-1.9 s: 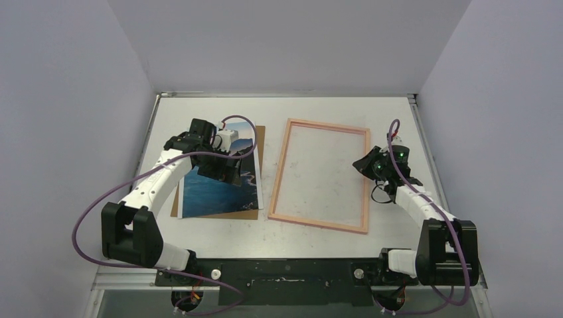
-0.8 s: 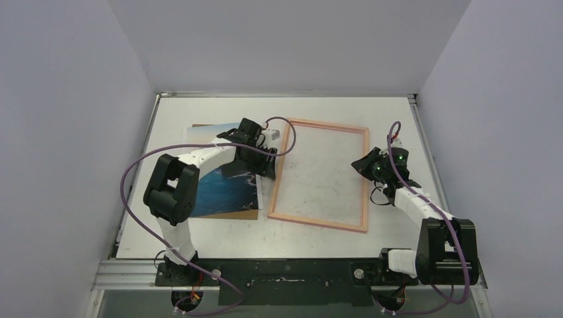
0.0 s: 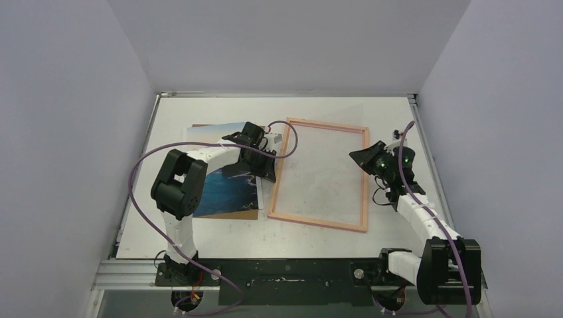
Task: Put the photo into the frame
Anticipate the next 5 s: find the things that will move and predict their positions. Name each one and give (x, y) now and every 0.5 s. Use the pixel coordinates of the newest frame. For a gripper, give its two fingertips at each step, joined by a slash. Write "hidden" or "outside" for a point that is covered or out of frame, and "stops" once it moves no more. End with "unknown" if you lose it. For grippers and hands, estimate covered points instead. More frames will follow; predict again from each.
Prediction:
robot's right gripper: (351, 153)/(351, 154) (345, 149)/(345, 149) (338, 142)/(338, 142) (338, 141)/(339, 141) (343, 146)/(343, 146) (342, 154)/(346, 157) (335, 156)/(354, 165) (334, 163)/(354, 170) stops

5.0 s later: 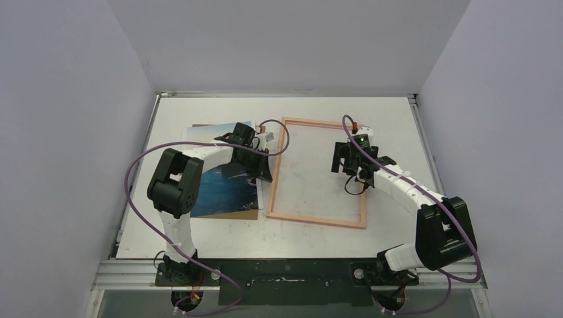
robot's left gripper: (272, 180)/(272, 180) (272, 180)/(272, 180) (272, 180)/(272, 180) (272, 180)/(272, 180) (272, 181)/(272, 181) (274, 182)/(274, 182) (266, 179)/(274, 179) (178, 151)/(197, 148) (165, 182)/(185, 178) (176, 190)/(194, 185) (178, 189)/(190, 186)
robot's right gripper: (336, 166)/(358, 169) (336, 167)/(359, 169) (337, 173)/(359, 176) (338, 172)/(361, 175) (338, 166)/(361, 169) (338, 154)/(361, 158) (333, 154)/(356, 159) (254, 161)/(278, 158) (241, 172)/(264, 169) (243, 177)/(265, 175) (246, 182)/(267, 181)

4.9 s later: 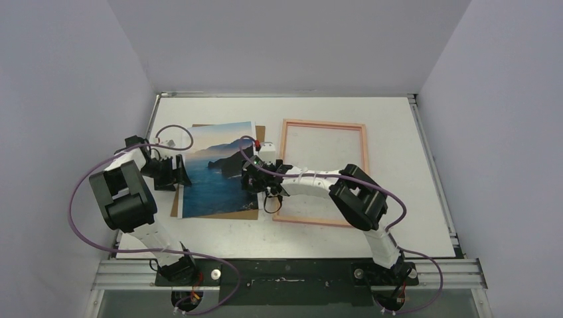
robot's right gripper: (246, 182)/(268, 181) (239, 181)/(260, 182) (239, 182)/(259, 184) (238, 179)/(259, 181) (242, 187)/(262, 190) (244, 192)/(265, 194) (242, 193)/(263, 195) (238, 189)/(259, 193) (238, 191)/(257, 197) (242, 192)/(259, 202) (240, 190)/(252, 197)

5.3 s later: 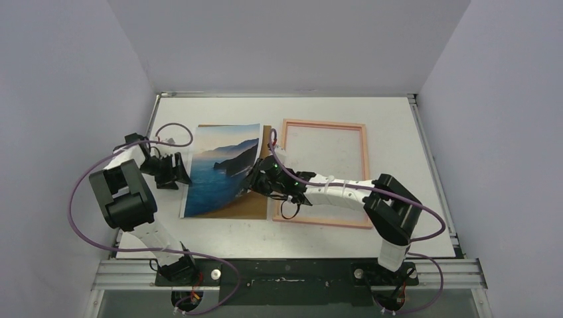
seascape photo: (222, 169) (250, 124) hidden (303, 174) (307, 174) (316, 174) (321, 174) stops
robot's left gripper: (180, 188)/(191, 184) (167, 166)/(180, 161) (169, 168)/(182, 164) (170, 169)/(182, 164) (170, 170)/(182, 165) (171, 170)/(183, 165) stops
robot's right gripper: (242, 183)/(244, 184) (256, 129)/(257, 129) (338, 107)/(339, 107) (290, 153)/(290, 153) (273, 178)/(273, 178) (279, 188)/(279, 188) (285, 191)/(286, 191) (290, 193)/(290, 193) stops

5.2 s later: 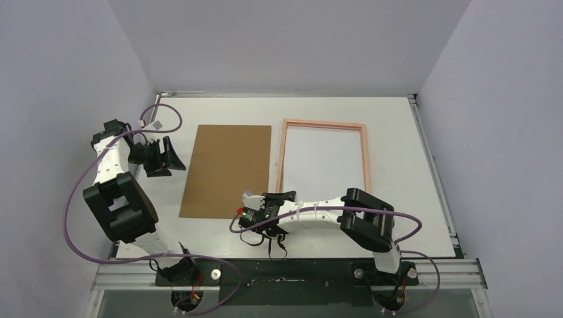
robot's right gripper: (294, 192)/(294, 192) (292, 193)/(293, 189) (292, 201)/(295, 181) (286, 209)/(295, 187) (291, 213)/(315, 202) (312, 217)/(337, 219) (310, 220)/(323, 221) (312, 220)/(318, 221) (317, 220)/(321, 221) (319, 218)/(322, 219) (319, 214)/(322, 215)

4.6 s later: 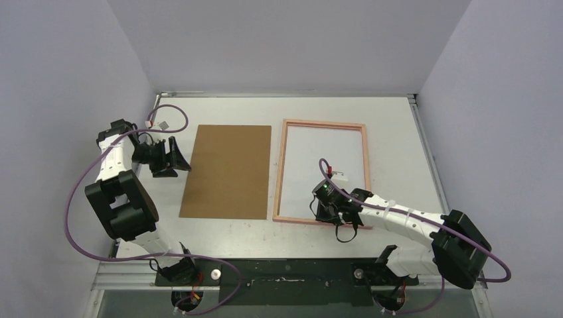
brown backing board: (229, 171) (229, 171) (229, 171) (229, 171) (229, 171) (229, 171) (229, 171) (229, 171) (232, 173) (238, 174) (243, 174)
robot's left gripper: (180, 175)/(191, 169) (179, 175)/(190, 169) (179, 175)/(190, 169) (180, 175)/(190, 170) (179, 178)/(190, 172) (183, 180)/(189, 178) (186, 179)/(193, 177) (190, 178)/(192, 177) (192, 177)/(193, 177) (196, 176)/(196, 176) (208, 175)/(208, 175)
robot's right gripper: (319, 217)/(322, 218) (320, 213)/(323, 214) (322, 213)/(324, 213) (320, 206)/(323, 207) (261, 183)/(281, 184) (244, 174)/(266, 175) (250, 168)/(273, 170) (245, 170)/(267, 173) (247, 172)/(269, 177) (248, 170)/(271, 175) (260, 179)/(283, 185)

